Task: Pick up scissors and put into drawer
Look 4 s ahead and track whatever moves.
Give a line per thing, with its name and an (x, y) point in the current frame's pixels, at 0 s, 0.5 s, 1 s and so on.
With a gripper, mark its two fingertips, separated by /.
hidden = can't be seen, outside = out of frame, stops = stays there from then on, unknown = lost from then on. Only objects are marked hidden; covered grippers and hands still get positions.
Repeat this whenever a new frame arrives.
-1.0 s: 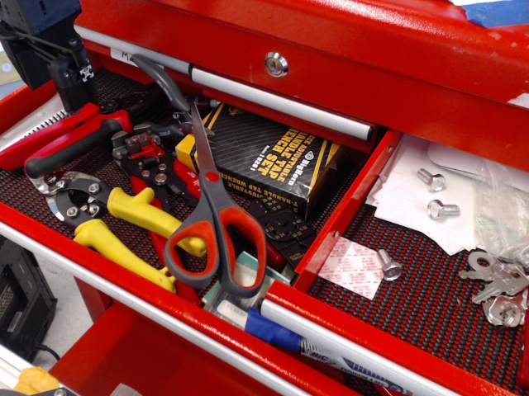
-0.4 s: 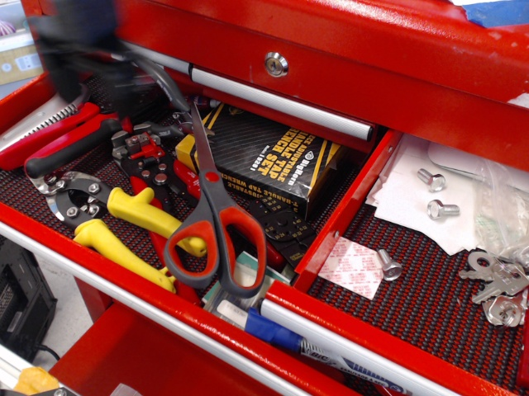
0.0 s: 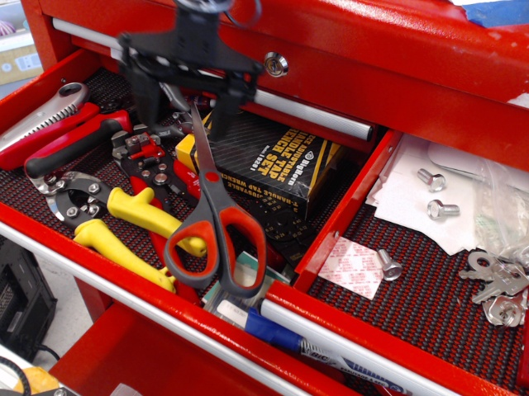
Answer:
grey and orange scissors: (215, 211) (215, 211) (215, 211) (207, 201) (169, 150) (294, 140) (417, 196) (397, 275) (387, 282)
black robot gripper: (149, 125)/(217, 139) (165, 166)/(233, 174) (175, 187)/(240, 190) (173, 197)/(230, 193) (151, 144)/(196, 142) (245, 149)/(285, 135) (360, 200)/(398, 183) (341, 261)/(395, 247) (318, 259)/(399, 254)

